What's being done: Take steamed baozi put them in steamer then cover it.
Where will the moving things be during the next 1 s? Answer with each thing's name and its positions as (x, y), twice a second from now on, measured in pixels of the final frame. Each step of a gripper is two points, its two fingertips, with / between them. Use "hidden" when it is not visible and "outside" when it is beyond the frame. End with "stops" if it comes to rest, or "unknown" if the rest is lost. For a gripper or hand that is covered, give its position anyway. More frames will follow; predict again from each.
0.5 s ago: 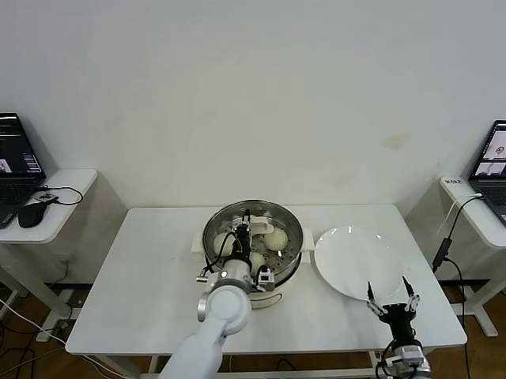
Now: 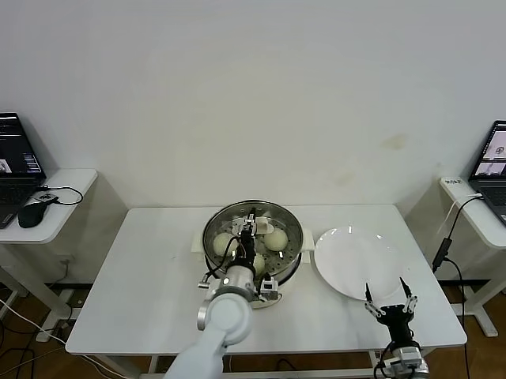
robot's left gripper: (255, 208)/(256, 218) (236, 215)/(244, 238) (175, 257)/(208, 274)
robot's right gripper: (402, 279)/(369, 283) (397, 282)/(365, 287) (391, 284)/(359, 289)

